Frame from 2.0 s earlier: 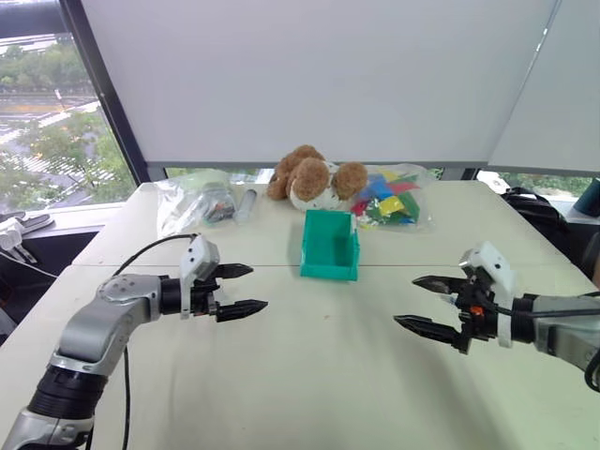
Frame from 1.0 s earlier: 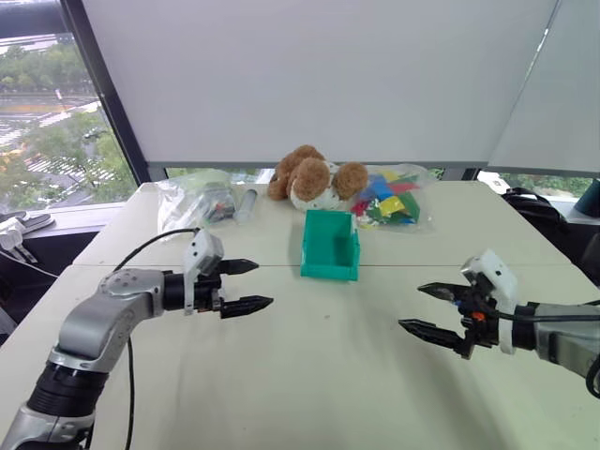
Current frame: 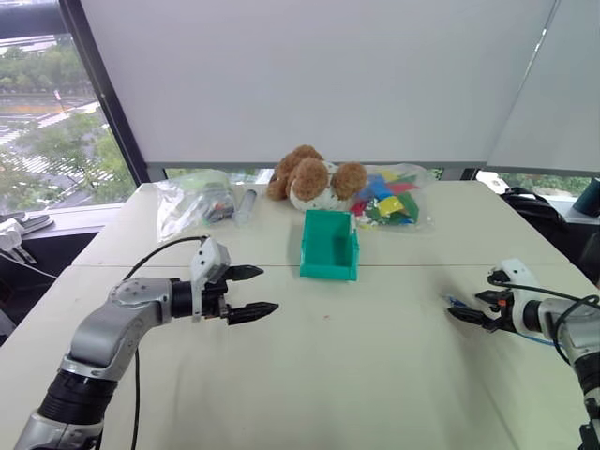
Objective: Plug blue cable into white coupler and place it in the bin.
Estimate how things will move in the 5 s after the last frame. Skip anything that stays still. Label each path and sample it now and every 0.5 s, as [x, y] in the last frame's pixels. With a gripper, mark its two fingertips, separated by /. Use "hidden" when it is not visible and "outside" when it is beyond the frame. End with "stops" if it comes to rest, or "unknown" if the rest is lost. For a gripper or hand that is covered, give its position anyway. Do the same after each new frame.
blue cable: [501, 326] [504, 328] [495, 343] [405, 327] [364, 355] [364, 352] [364, 352] [364, 352] [363, 289] [373, 268] [382, 256]
left gripper: [264, 271]/[279, 306] [264, 271]/[279, 306] [264, 270]/[279, 305] [265, 269]/[278, 304] [267, 280]/[278, 318] [292, 305]/[294, 350] [307, 323]/[304, 366] [307, 340]/[307, 347] [317, 292]/[316, 297] [323, 274]/[322, 280] [316, 274]/[316, 291]
right gripper: [474, 295]/[447, 309] [476, 305]/[463, 313] [456, 310]/[452, 313] [365, 307]/[363, 310] [324, 344]/[322, 349] [341, 312]/[340, 356] [359, 304]/[350, 351] [364, 304]/[353, 351] [359, 299]/[339, 333] [326, 276]/[322, 281] [330, 265]/[327, 271]

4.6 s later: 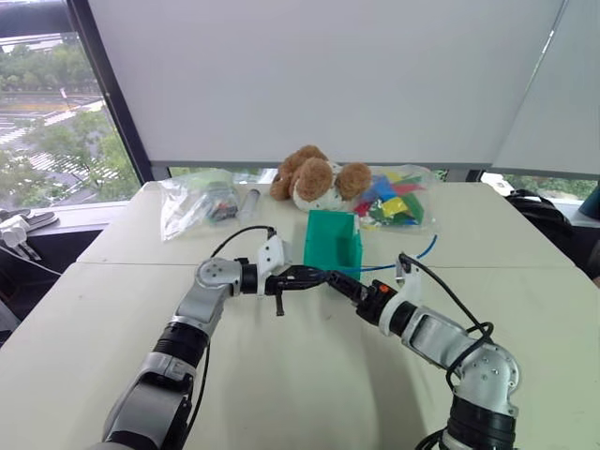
blue cable: [375, 268] [384, 253] [392, 239] [394, 223] [378, 222] [378, 222] [368, 234] [356, 250] [337, 279] [334, 282] [331, 284]
white coupler: hidden hidden hidden hidden [216, 292] [216, 292] [278, 314] [329, 333] [335, 342] stops
left gripper: [327, 274]/[325, 279] [313, 274]/[314, 293] [298, 275]/[303, 308] [257, 271]/[265, 308] [208, 274]/[222, 305] [217, 284]/[231, 310] [279, 306]/[290, 329] [330, 326]/[338, 345] [336, 335]/[342, 353] stops
right gripper: [329, 272]/[326, 278] [330, 264]/[328, 269] [332, 255]/[329, 261] [331, 249]/[328, 255] [314, 256]/[312, 261] [314, 255]/[312, 260] [321, 275]/[319, 281] [327, 297]/[325, 303] [333, 319]/[330, 325] stops

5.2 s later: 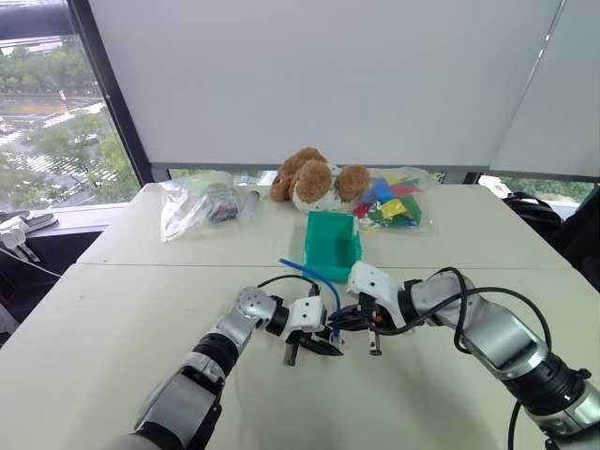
blue cable: [330, 286] [328, 288] [332, 274] [334, 279] [335, 285] [329, 295] [325, 307] [326, 319] [336, 306] [342, 226] [336, 196]
white coupler: [336, 343] [336, 343] [337, 343] [337, 343] [337, 343] [337, 343] [337, 344] [336, 346] [338, 345] [336, 277] [335, 247]
left gripper: [337, 336]/[343, 354] [337, 336]/[343, 354] [337, 336]/[345, 354] [337, 336]/[345, 354] [337, 336]/[345, 354] [337, 336]/[345, 354] [337, 336]/[345, 355] [337, 338]/[344, 357] [317, 324]/[320, 356] [283, 297]/[291, 331] [268, 283]/[282, 313]
right gripper: [330, 317]/[327, 324] [328, 318]/[326, 327] [329, 312]/[326, 321] [331, 315]/[328, 323] [332, 318]/[329, 325] [330, 320]/[327, 328] [330, 324]/[327, 331] [331, 327]/[329, 336] [336, 324]/[335, 332] [340, 256]/[337, 261] [342, 210]/[330, 229]

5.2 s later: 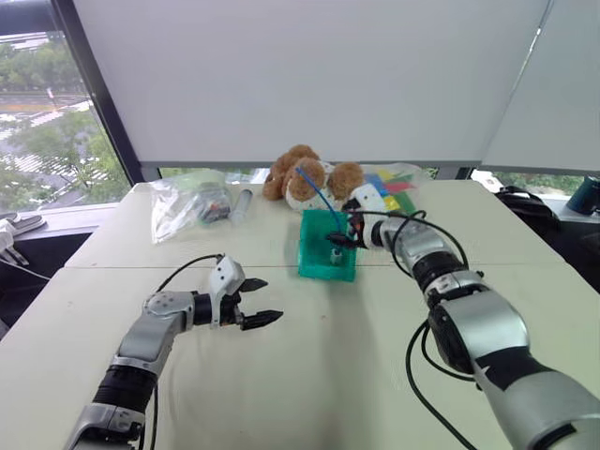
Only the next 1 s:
blue cable: [331, 208] [349, 210] [364, 209]
right gripper: [343, 209]/[325, 237] [385, 196]/[360, 224] [434, 200]/[404, 226]

